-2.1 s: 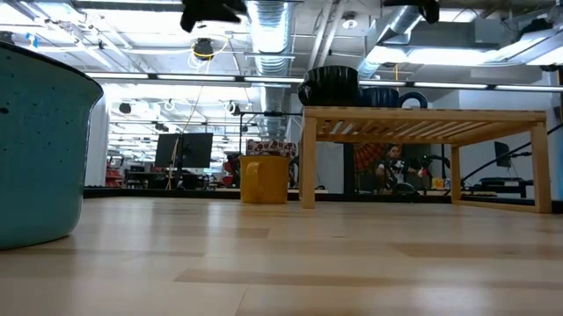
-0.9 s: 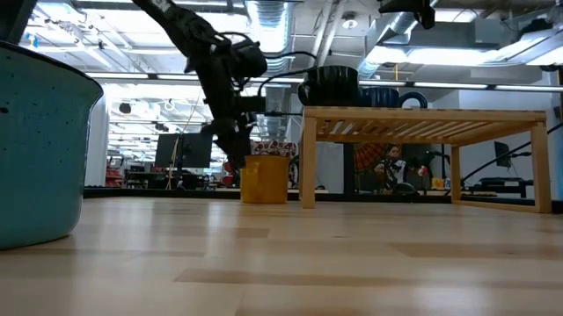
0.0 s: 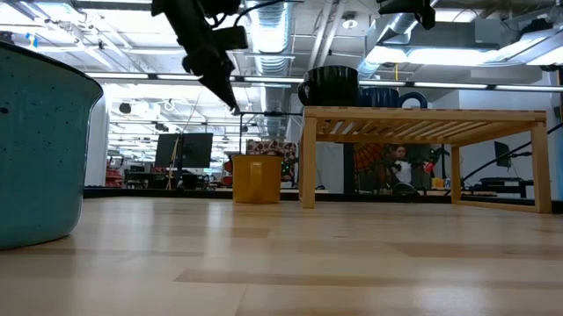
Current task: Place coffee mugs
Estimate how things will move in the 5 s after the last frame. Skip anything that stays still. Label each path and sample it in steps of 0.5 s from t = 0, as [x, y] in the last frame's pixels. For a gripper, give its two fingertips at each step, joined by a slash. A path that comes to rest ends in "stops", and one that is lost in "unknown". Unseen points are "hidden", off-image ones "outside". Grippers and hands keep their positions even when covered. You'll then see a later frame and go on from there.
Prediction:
yellow mug: [257, 179] [257, 179] [254, 179] [225, 173] [267, 163] [325, 167] [383, 175] [402, 176] stops
robot's left gripper: [236, 107]/[235, 107] [248, 148]/[242, 153] [242, 168]/[236, 174] [216, 157]/[216, 157] [247, 130]/[247, 130] [312, 136]/[312, 136] [395, 147]/[395, 147] [359, 100]/[356, 93] outside outside [247, 4]/outside
robot's right gripper: [377, 1]/[379, 13] [377, 1]/[379, 13] [377, 1]/[379, 13] [377, 1]/[379, 13] [377, 1]/[379, 13] outside/[377, 10] outside/[377, 9] outside/[380, 10] [447, 4]/[448, 21] [472, 41]/[479, 62] [456, 135]/[479, 156]

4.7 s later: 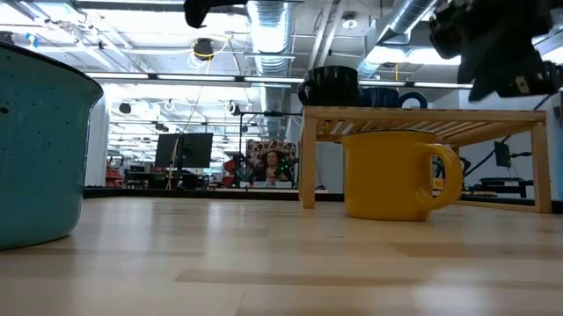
yellow mug: [401, 176] [403, 172] [405, 169] [415, 141] [424, 53] [412, 48] [406, 76] [397, 80] [397, 83] stops
robot's left gripper: outside [246, 6]/outside [246, 7]/outside [246, 8]/outside [247, 11]/outside [250, 15]/outside [249, 15]/outside [250, 14]/outside [250, 12]/outside [250, 12]/outside outside
robot's right gripper: [466, 85]/[477, 102] [434, 162]/[464, 181] [420, 189]/[447, 203] [440, 140]/[448, 147] [487, 4]/[483, 18] [433, 54]/[436, 56] [423, 77]/[428, 79] [412, 83]/[418, 85] [409, 89]/[417, 91] [419, 70]/[436, 78] [498, 24]/[503, 57]

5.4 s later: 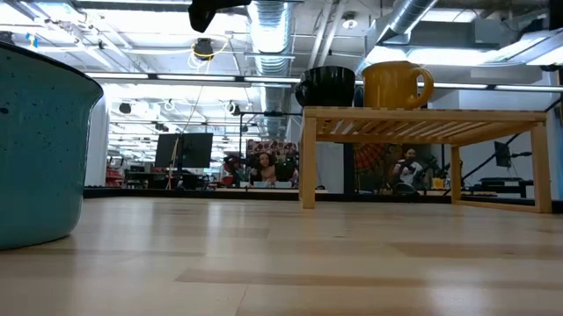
teal and olive glazed mug: hidden hidden hidden hidden hidden hidden [510, 146] [446, 161] [433, 162] stops
robot's right gripper: outside outside outside outside outside outside [463, 165]/[463, 165] [397, 158]/[397, 158] [449, 68]/[448, 73] [518, 82]/[489, 99] [504, 131]/[471, 140]

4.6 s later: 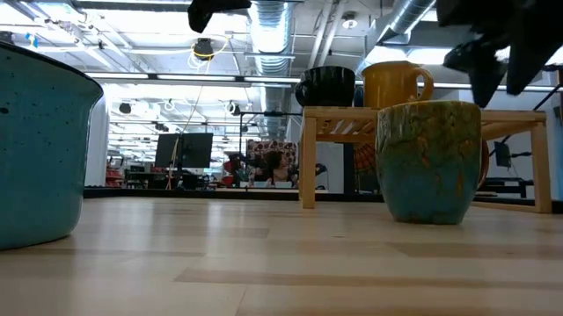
teal and olive glazed mug: [431, 162] [431, 162] [430, 163] [433, 158] [439, 157] [440, 177] stops
robot's right gripper: [513, 94]/[481, 108] [499, 133]/[465, 142] [482, 139]/[463, 143] [485, 129]/[478, 133] [468, 75]/[468, 75] [481, 76]/[478, 83] [502, 129]/[504, 137] [468, 150]/[474, 156] [484, 164]/[484, 169] [489, 156]/[489, 159] [463, 158]/[467, 155]

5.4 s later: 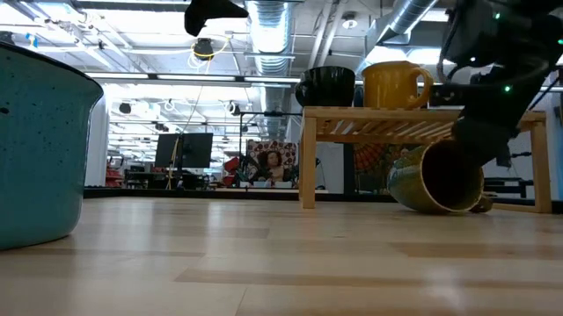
teal and olive glazed mug: [438, 176] [481, 110] [504, 49] [461, 15] [455, 17] [453, 37] [457, 50] [458, 52] [457, 9] [490, 14] [523, 19]
robot's left gripper: [249, 14]/outside [248, 16]/outside [249, 14]/outside [250, 11]/outside [250, 9]/outside [251, 5]/outside [251, 3]/outside outside outside outside outside
robot's right gripper: [454, 180]/[461, 172] [449, 150]/[450, 149] [532, 40]/[529, 44] [475, 11]/[477, 15] [477, 18]/[481, 20] [461, 44]/[465, 46] [473, 53]/[478, 54] [474, 54]/[478, 55] [474, 10]/[477, 13] outside outside

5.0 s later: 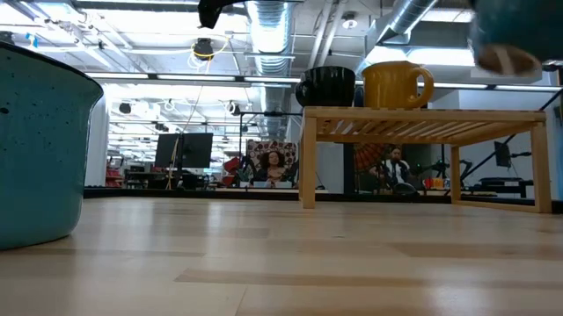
teal and olive glazed mug: [523, 19] [510, 72] [498, 125] [471, 160] [469, 160] [469, 160] [469, 160] [468, 160] [467, 160] [454, 156] [453, 152]
robot's left gripper: outside outside outside outside outside [259, 4]/outside [257, 11]/outside [256, 15]/outside stops
robot's right gripper: outside outside [526, 137]/[529, 139] [494, 124]/[502, 133] [514, 78]/[513, 89] outside outside outside/[556, 150] outside/[552, 147] [539, 136]/[531, 142] [537, 120]/[530, 127]

